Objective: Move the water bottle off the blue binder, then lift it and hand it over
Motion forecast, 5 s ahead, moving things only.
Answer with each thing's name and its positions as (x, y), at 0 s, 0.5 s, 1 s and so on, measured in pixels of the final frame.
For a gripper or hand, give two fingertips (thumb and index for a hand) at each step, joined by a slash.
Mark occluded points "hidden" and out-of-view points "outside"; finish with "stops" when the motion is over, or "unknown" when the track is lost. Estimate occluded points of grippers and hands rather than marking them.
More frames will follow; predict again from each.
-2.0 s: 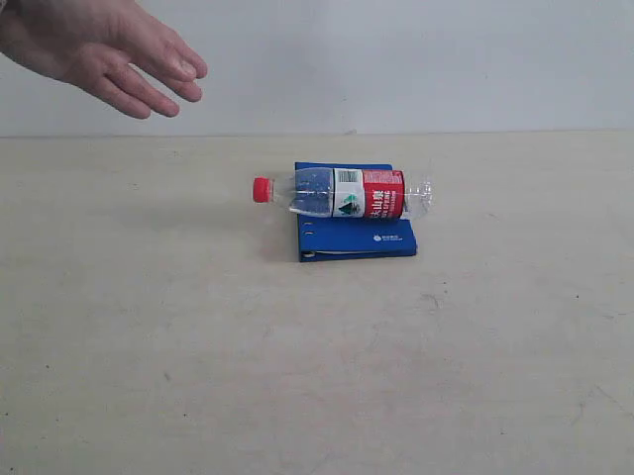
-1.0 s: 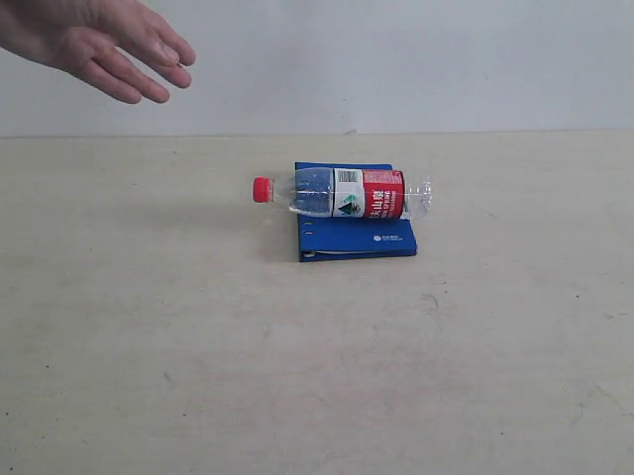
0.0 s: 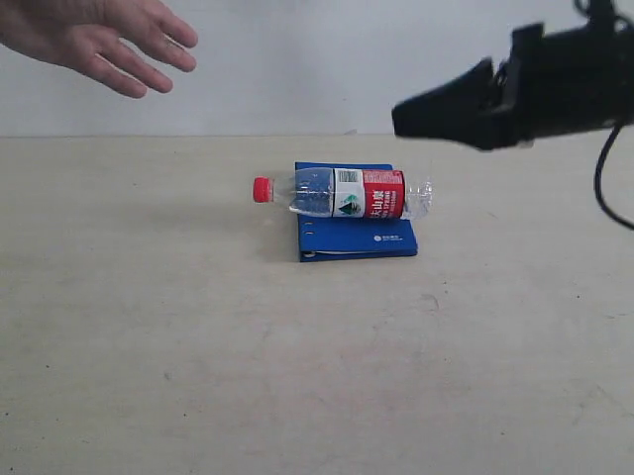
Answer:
clear water bottle with red cap: (345, 193) (345, 193) (381, 172) (417, 150) (454, 129) (575, 92) (558, 111) (542, 132) (533, 136) stops
human hand: (194, 42)/(193, 65) (166, 2)/(167, 25) (157, 1)/(162, 17) (148, 1)/(158, 9) (139, 0)/(153, 1) (151, 0)/(166, 6) (171, 3)/(185, 24) (226, 21)/(231, 75) (234, 43)/(238, 78) (221, 29)/(223, 62) (204, 1)/(198, 21)
robot's right gripper: (393, 124)/(394, 124) (305, 228)/(327, 172) (255, 192)/(279, 144) (297, 211)/(308, 173) (383, 90)/(401, 62) (558, 29)/(587, 19) (549, 48)/(572, 41) (516, 61)/(536, 52) (513, 72)/(532, 62) (513, 63)/(556, 40) outside

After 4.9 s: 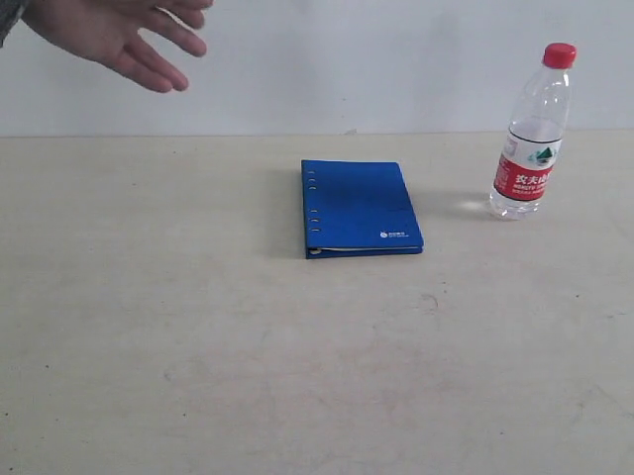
blue binder: (360, 208) (360, 208) (360, 208) (360, 208) (360, 208) (360, 208) (360, 208) (360, 208) (348, 213) (371, 219) (371, 219)
human hand: (209, 1)/(202, 23) (182, 1)/(181, 13) (155, 0)/(161, 4) (146, 0)/(154, 2) (161, 0)/(170, 1) (227, 0)/(237, 4) (225, 0)/(235, 7) (223, 0)/(233, 9) (224, 0)/(233, 11) (222, 0)/(232, 15) (216, 0)/(223, 17)
robot's left gripper: outside outside outside outside (22, 220)/(27, 218) (270, 239)/(274, 239) (246, 230)/(280, 231) (254, 210)/(288, 210) (262, 220)/(293, 220) (294, 215)/(321, 217) (269, 207)/(300, 190)
robot's right gripper: outside (229, 87)/(250, 70) (285, 227)/(331, 213) (348, 186)/(404, 176) (343, 214)/(398, 207) (384, 222)/(432, 223) (375, 188)/(418, 192) (390, 200)/(428, 211) (368, 219)/(389, 227) (349, 210)/(359, 218) (362, 214)/(391, 224)

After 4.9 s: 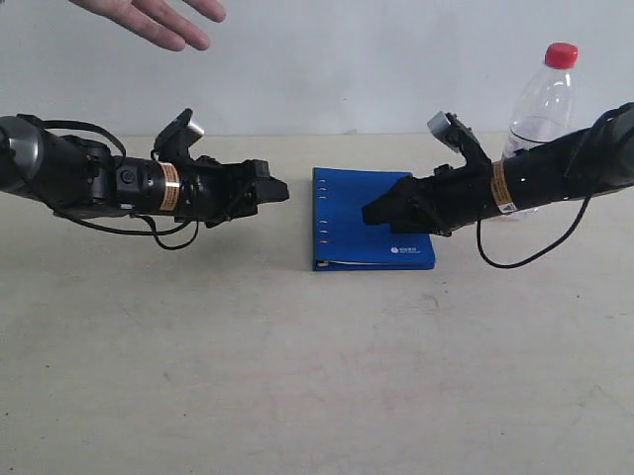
blue binder: (371, 219) (371, 219) (371, 219) (341, 224) (333, 223) (333, 223) (338, 214) (342, 212) (344, 220) (347, 228) (351, 227)
human hand: (216, 0)/(223, 17) (214, 0)/(222, 19) (215, 0)/(223, 20) (213, 0)/(218, 26) (212, 0)/(217, 27) (207, 0)/(212, 25) (206, 0)/(214, 17) (205, 0)/(214, 10) (201, 0)/(213, 5) (198, 0)/(212, 0) (193, 0)/(204, 22)
robot's left gripper: (259, 207)/(289, 192) (278, 211)/(308, 195) (288, 213)/(317, 200) (310, 216)/(335, 203) (276, 215)/(301, 204) (300, 220)/(315, 205) (239, 206)/(254, 186) (259, 220)/(277, 207) (296, 214)/(310, 205) (312, 212)/(319, 206) (323, 211)/(331, 204)
robot's right gripper: (363, 216)/(389, 226) (409, 179)/(447, 192) (399, 205)/(429, 228) (375, 221)/(392, 243) (367, 213)/(378, 230) (345, 218)/(357, 228) (364, 243)/(364, 243) (369, 208)/(370, 209) (364, 239)/(365, 239) (381, 241)/(391, 241) (392, 239)/(396, 239)

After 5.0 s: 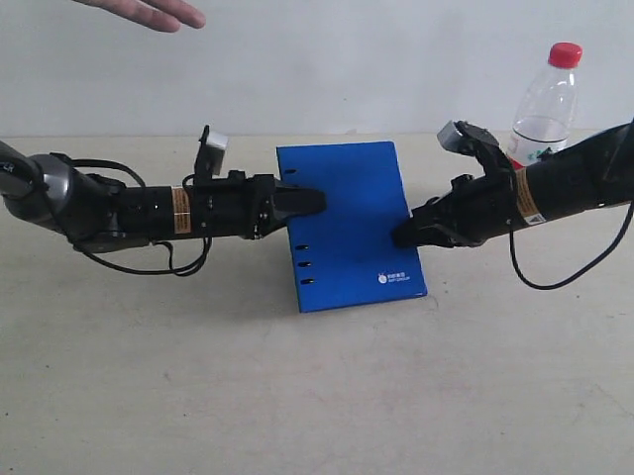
blue binder: (351, 227) (349, 231) (307, 177) (217, 120) (91, 92) (45, 134) hidden hidden (0, 188) (4, 184) (180, 69)
human hand: (193, 0)/(204, 22) (193, 0)/(203, 23) (199, 0)/(208, 17) (223, 4)/(216, 25) (258, 10)/(223, 46) outside (215, 3)/(194, 12) (123, 47)/(118, 45) (35, 97)/(46, 83) (10, 127)/(36, 102) (181, 25)/(198, 18)
robot's left gripper: (323, 211)/(331, 204) (345, 224)/(353, 220) (331, 184)/(340, 190) (204, 68)/(223, 88) (8, 93)/(35, 112) (125, 201)/(145, 216) outside outside outside outside outside
robot's right gripper: (392, 239)/(396, 239) (385, 242)/(389, 241) (433, 138)/(467, 137) outside outside outside outside outside stops

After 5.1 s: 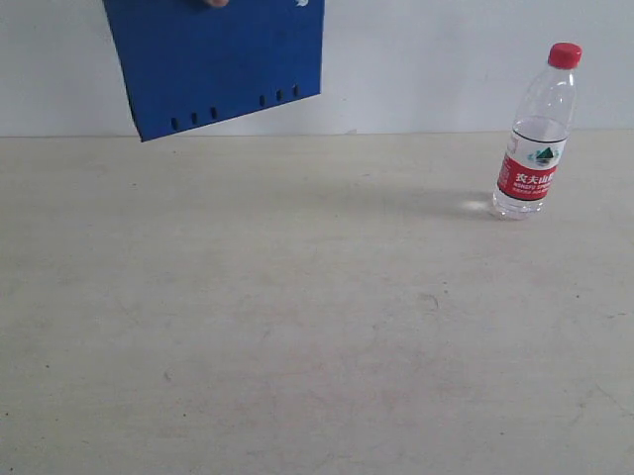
blue binder: (218, 45) (329, 20) (329, 42) (271, 60) (237, 70) (246, 64) (261, 61) (279, 71) (275, 64) (243, 47) (229, 39)
human hand: (218, 3)/(233, 0) outside outside outside (239, 26)/(246, 13) (243, 29)/(251, 15) (259, 27)/(266, 13) (278, 42)/(285, 26) (272, 34)/(279, 19) (239, 11)/(247, 0) outside
robot's right gripper: outside outside outside outside outside outside (629, 131)/(629, 131) (625, 135)/(625, 135) outside outside outside

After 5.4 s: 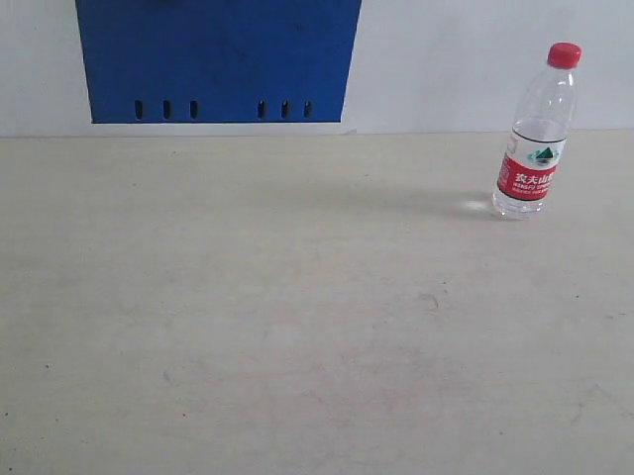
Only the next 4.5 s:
blue binder: (218, 32) (229, 48) (225, 46) (226, 52) (223, 61) (218, 64) (212, 67) (206, 75) (205, 88) (205, 101)
human hand: outside (225, 12)/(233, 0) (219, 7)/(227, 0) (221, 15)/(229, 4) (219, 25)/(227, 11) (213, 30)/(221, 16) (207, 34)/(215, 20) (200, 42)/(209, 27) (202, 58)/(211, 40) (203, 74)/(212, 54)

